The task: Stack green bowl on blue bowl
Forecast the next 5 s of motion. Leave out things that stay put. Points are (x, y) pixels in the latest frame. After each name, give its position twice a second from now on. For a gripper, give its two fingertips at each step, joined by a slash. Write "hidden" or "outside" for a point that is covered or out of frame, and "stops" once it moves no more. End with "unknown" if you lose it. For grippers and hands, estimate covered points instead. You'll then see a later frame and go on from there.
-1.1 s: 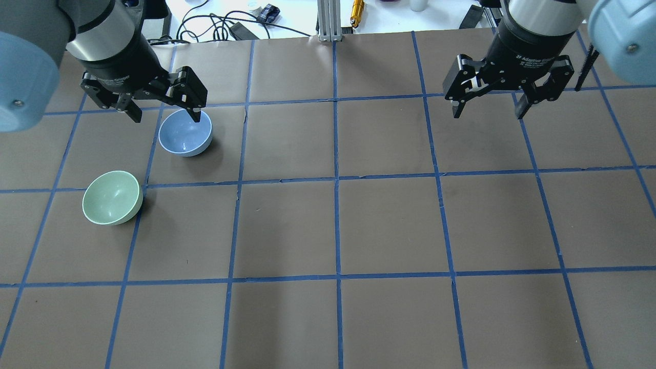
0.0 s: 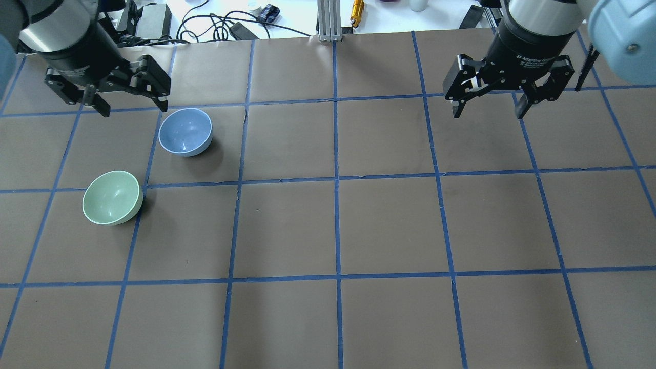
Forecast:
green bowl: (113, 198) (113, 198) (113, 198) (113, 198) (113, 198) (113, 198) (113, 198) (112, 188) (113, 153) (152, 127) (169, 122)
robot's left gripper: (113, 113)/(165, 109) (66, 125)/(115, 120) (53, 143)/(94, 140) (51, 174)/(88, 172) (65, 190)/(100, 188) (73, 195)/(106, 193) (86, 199)/(101, 199) (88, 194)/(89, 195) (88, 149)/(89, 149) (131, 128)/(133, 128) (148, 123)/(149, 123)

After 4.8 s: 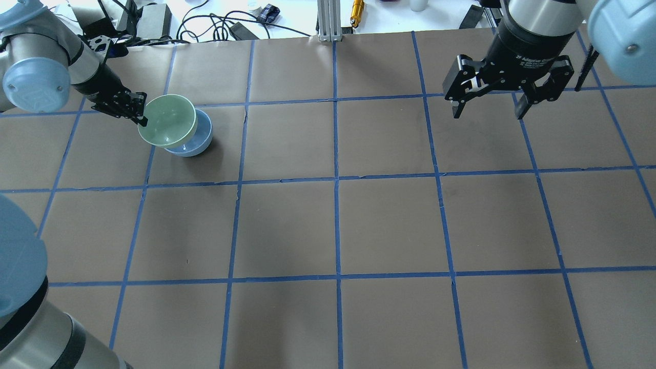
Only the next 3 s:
green bowl: (167, 121) (174, 124) (180, 128) stops
robot's left gripper: (145, 123)/(146, 123) (152, 125)/(153, 124) (152, 129)/(159, 128) (143, 109)/(171, 107) (149, 88)/(185, 89) (138, 94)/(181, 93) (135, 105)/(184, 100)

